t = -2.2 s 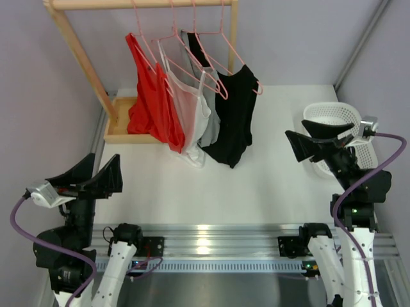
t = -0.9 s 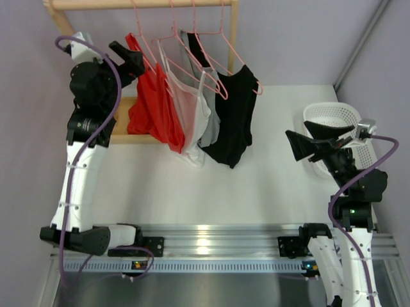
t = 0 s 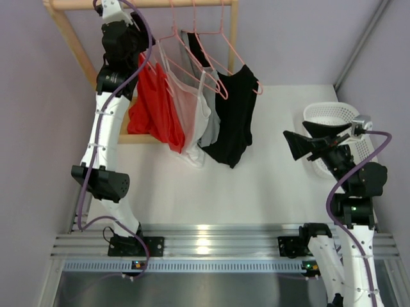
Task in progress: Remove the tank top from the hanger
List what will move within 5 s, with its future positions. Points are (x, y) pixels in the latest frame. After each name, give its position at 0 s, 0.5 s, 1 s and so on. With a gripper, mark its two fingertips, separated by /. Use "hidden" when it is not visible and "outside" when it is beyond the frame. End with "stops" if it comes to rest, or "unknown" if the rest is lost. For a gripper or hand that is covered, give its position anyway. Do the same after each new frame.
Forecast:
red tank top: (155, 106) (154, 108) (153, 108) (150, 106) (151, 105) (147, 106) (143, 117) (143, 145) (146, 164) (150, 173) (151, 180)
pink hanger: (149, 54) (146, 51) (140, 54) (128, 58) (131, 55) (118, 62) (109, 87) (118, 135) (131, 164) (134, 180) (131, 189)
white tank top: (188, 115) (187, 120) (185, 123) (186, 121) (188, 118) (188, 118) stops
pink hanger: (184, 54) (181, 52) (175, 54) (178, 59) (181, 57) stops
robot's left gripper: (131, 35)/(148, 28) (135, 32)/(136, 32) (131, 29)/(132, 29) (118, 40)/(119, 40) (125, 32)/(126, 32) (115, 40)/(116, 39) (102, 64)/(103, 64) (103, 116)/(104, 116) (122, 145)/(123, 146) (120, 169)/(120, 170) (114, 181)/(115, 182)
robot's right gripper: (286, 129)/(304, 121) (286, 129)/(304, 121) (286, 129)/(305, 119) (285, 131)/(303, 120) (285, 132)/(303, 121) (285, 132)/(302, 121) (282, 137)/(298, 124) (274, 142)/(287, 125) (222, 175)/(235, 147) (202, 166)/(220, 139) (192, 167)/(198, 136)

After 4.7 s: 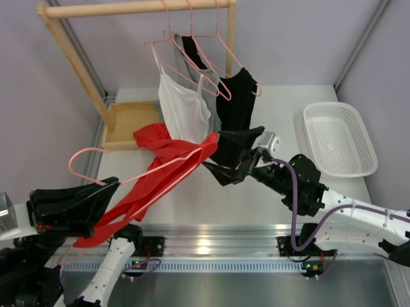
red tank top: (151, 179) (151, 180) (169, 171) (164, 183) (152, 190) (143, 199) (142, 211) (146, 212) (150, 209) (152, 208) (161, 211)
pink hanger: (131, 189) (131, 189) (144, 178) (143, 162) (140, 136) (136, 114) (133, 101) (123, 100) (111, 108) (110, 109) (114, 110)
robot's left gripper: (115, 179)/(116, 180) (116, 178)/(116, 179) (119, 175)/(119, 176) (116, 170)/(116, 171) (122, 120)/(123, 120) (101, 112)/(102, 113) (118, 96)/(118, 97) (79, 116)/(79, 117) (82, 117)/(83, 118) (77, 124)/(77, 125) (82, 121)/(83, 122)
robot's right gripper: (203, 160)/(219, 131) (193, 160)/(193, 159) (226, 142)/(226, 141) (221, 143)/(221, 143) (164, 197)/(166, 192) (136, 219)/(139, 190) (124, 222)/(124, 221) (164, 202)/(164, 202) (141, 185)/(157, 172) (145, 194)/(163, 181) (146, 205)/(161, 192)

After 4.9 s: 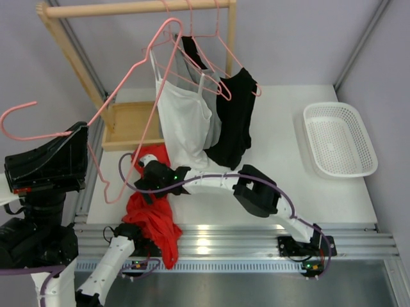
red tank top: (152, 209) (186, 217) (232, 197) (289, 140) (339, 107) (347, 121) (342, 134) stops
pink hanger: (112, 109) (120, 112) (126, 116) (125, 124) (125, 127) (127, 121) (119, 90) (116, 61) (106, 53) (95, 54) (89, 57)
robot's left gripper: (81, 122)/(82, 122) (90, 118)/(91, 119) (105, 113)/(106, 113) (109, 117)/(110, 117) (108, 119)/(109, 118) (114, 108)/(115, 108) (114, 68)/(115, 68) (105, 37)/(106, 37) (94, 28)/(95, 28) (78, 35)/(78, 35) (76, 36)/(87, 30)
robot's right gripper: (146, 201)/(163, 188) (172, 215)/(173, 214) (233, 168)/(234, 168) (301, 106)/(303, 107) (380, 52)/(382, 53) (372, 55)/(390, 76) (340, 78)/(360, 97) (326, 71)/(347, 86) (315, 54)/(337, 65) (296, 53)/(318, 62) (293, 53)/(316, 62)

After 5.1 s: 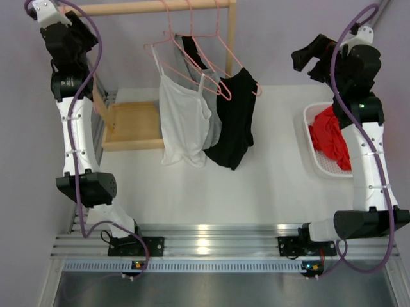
white tank top: (184, 118) (184, 118) (184, 118) (184, 118) (184, 118) (178, 122) (174, 120) (165, 116) (155, 131) (166, 166) (180, 187)
pink hanger: (181, 56) (181, 56) (181, 56) (181, 56) (181, 56) (176, 57) (167, 58) (151, 64) (132, 91) (136, 130) (146, 148)
robot's left gripper: (72, 35)/(86, 27) (72, 16)/(99, 5) (121, 20)/(152, 13) (153, 31)/(181, 26) (159, 36)/(180, 32) (165, 35)/(165, 35) (155, 31)/(156, 31) (137, 25)/(137, 24) (122, 65)/(123, 65) (127, 109)/(127, 109) (138, 124)/(138, 124)
robot's right gripper: (293, 53)/(316, 62) (294, 53)/(317, 61) (292, 56)/(315, 64) (295, 60)/(319, 66) (294, 62)/(319, 68) (292, 65)/(316, 70) (291, 67)/(315, 72) (289, 70)/(312, 74) (272, 87)/(292, 77) (230, 137)/(237, 110) (211, 148)/(215, 120)

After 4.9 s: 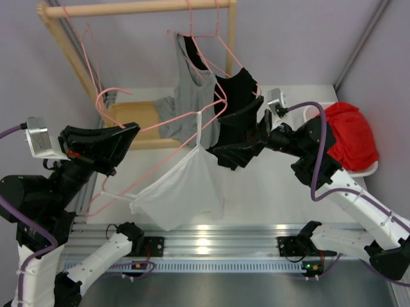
white tank top: (180, 187) (178, 191) (183, 184) (188, 177) (188, 177) (152, 206) (141, 213) (142, 216) (147, 226) (190, 200) (254, 149)
pink hanger: (146, 148) (145, 151) (145, 151) (145, 152) (145, 149) (149, 129) (147, 109) (153, 97) (167, 89) (163, 97) (147, 111)
robot's left gripper: (137, 123)/(138, 123) (135, 127)/(135, 127) (140, 126)/(140, 126) (147, 130)/(147, 130) (132, 127)/(132, 128) (145, 101)/(145, 101) (126, 78)/(127, 79) (135, 67)/(136, 67) (146, 72)/(147, 72) (112, 70)/(112, 71) (107, 94)/(107, 94)
robot's right gripper: (214, 148)/(218, 120) (194, 153)/(195, 128) (200, 135)/(200, 135) (232, 111)/(232, 110) (222, 129)/(222, 128) (179, 185)/(183, 158) (160, 207)/(162, 181) (139, 225)/(134, 204) (135, 225)/(135, 224) (167, 192)/(167, 191) (266, 107)/(267, 107)

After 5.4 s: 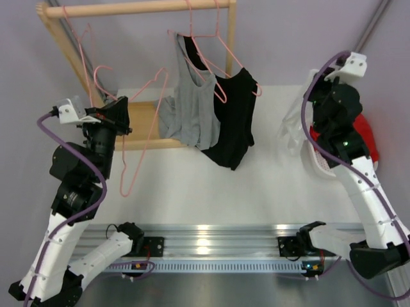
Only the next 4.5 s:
white tank top: (302, 112) (332, 105) (343, 124) (339, 131) (334, 130) stops
pink hanger: (135, 122) (137, 118) (141, 112) (141, 109) (139, 105) (127, 83) (109, 54) (105, 54) (101, 54) (96, 56)
robot's left gripper: (125, 97)/(125, 97) (126, 94)/(126, 94) (136, 88)/(136, 88) (134, 78)/(134, 78) (134, 78)/(134, 78) (122, 53)/(122, 53) (99, 28)/(99, 28) (95, 22)/(96, 22) (85, 32)/(92, 29) (62, 20)/(78, 11)
robot's right gripper: (318, 73)/(319, 73) (362, 58)/(362, 59) (362, 77)/(380, 95) (356, 67)/(380, 82) (342, 91)/(367, 102) (336, 80)/(364, 92) (330, 76)/(358, 87) (328, 63)/(356, 73) (323, 63)/(351, 72) (320, 66)/(347, 75)

